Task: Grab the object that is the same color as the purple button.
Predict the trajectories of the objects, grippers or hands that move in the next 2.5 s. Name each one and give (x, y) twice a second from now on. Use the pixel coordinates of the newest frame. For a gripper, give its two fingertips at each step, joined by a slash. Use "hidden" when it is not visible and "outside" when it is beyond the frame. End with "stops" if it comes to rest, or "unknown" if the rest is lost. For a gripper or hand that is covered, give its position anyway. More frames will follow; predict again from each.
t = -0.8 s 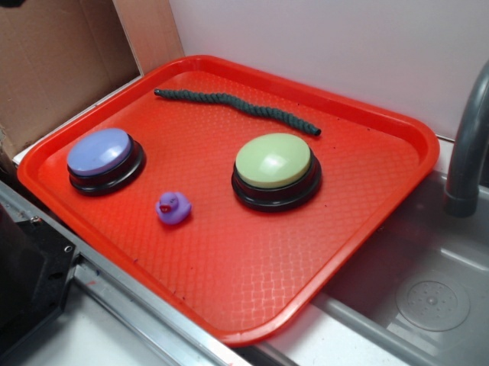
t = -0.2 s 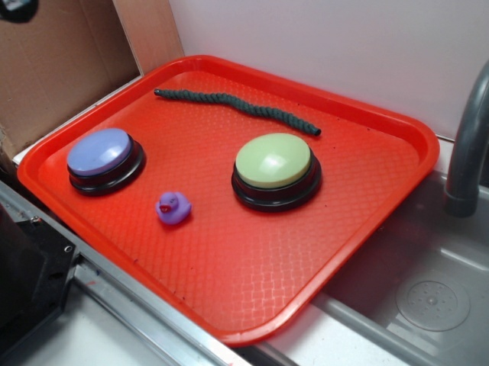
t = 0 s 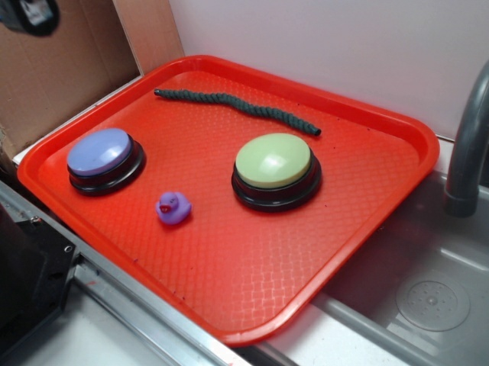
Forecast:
purple rubber duck: (173, 208) (173, 208) (173, 208) (174, 212) (168, 209) (154, 197)
robot's right gripper: (7, 21)/(45, 32) (105, 105)/(154, 118) (141, 184)/(191, 202) (154, 218)/(203, 239) (169, 214)/(210, 227) (154, 218)/(186, 229)

